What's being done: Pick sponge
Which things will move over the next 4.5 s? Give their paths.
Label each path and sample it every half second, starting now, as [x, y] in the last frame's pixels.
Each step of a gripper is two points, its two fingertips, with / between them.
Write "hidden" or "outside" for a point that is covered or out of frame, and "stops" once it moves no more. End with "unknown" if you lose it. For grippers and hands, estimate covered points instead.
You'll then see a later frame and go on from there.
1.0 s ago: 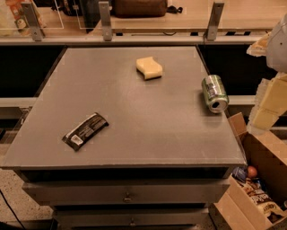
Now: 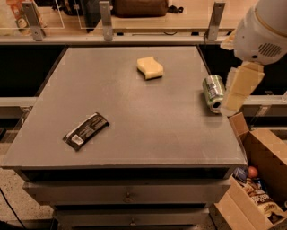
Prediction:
robot gripper: [226, 113]/[222, 46] [204, 92]/[201, 36] [190, 81]/[192, 37] [177, 78]/[184, 42] [165, 81]/[174, 50] [156, 83]/[163, 54] [151, 82]/[158, 58] [149, 81]/[155, 62] [147, 79]/[152, 65] [148, 78]/[153, 64]

